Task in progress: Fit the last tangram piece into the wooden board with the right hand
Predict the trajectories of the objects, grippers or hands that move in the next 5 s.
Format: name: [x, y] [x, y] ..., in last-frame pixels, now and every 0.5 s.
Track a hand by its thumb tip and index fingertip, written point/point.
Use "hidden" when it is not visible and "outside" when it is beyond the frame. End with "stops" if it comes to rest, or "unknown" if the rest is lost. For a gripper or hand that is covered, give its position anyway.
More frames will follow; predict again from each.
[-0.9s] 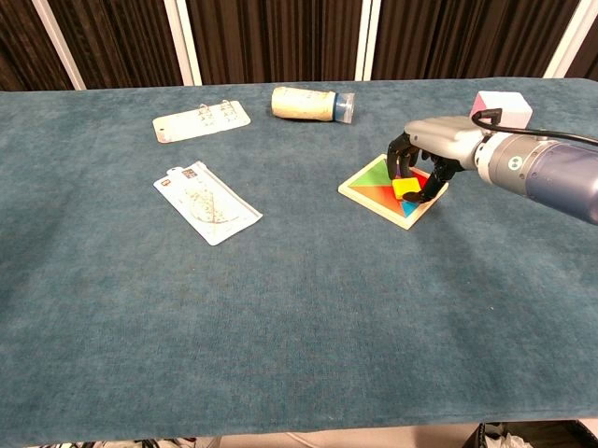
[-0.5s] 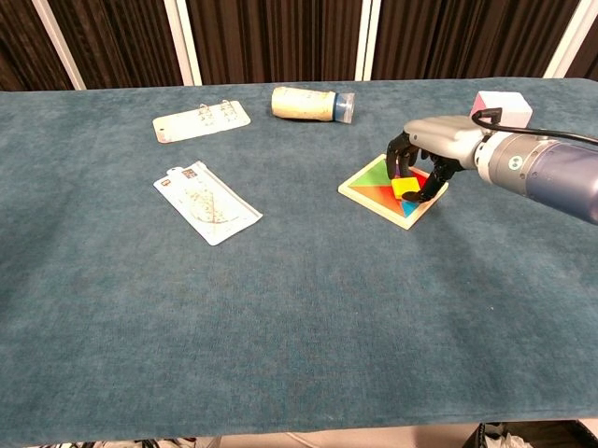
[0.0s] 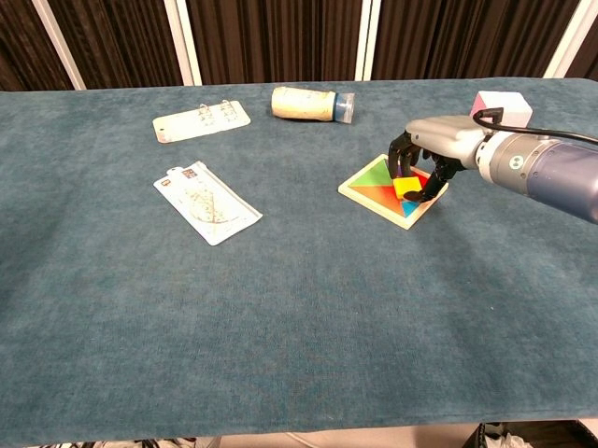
right robot hand: [406, 195]/[393, 176] [405, 195]/[392, 176] [406, 196]/[391, 175] [407, 197]/[389, 174] [405, 195]/[386, 171] [397, 194]/[377, 168] [392, 199]/[372, 172] [396, 207]/[377, 180] [400, 209]/[380, 182] [401, 203]/[381, 175] outside

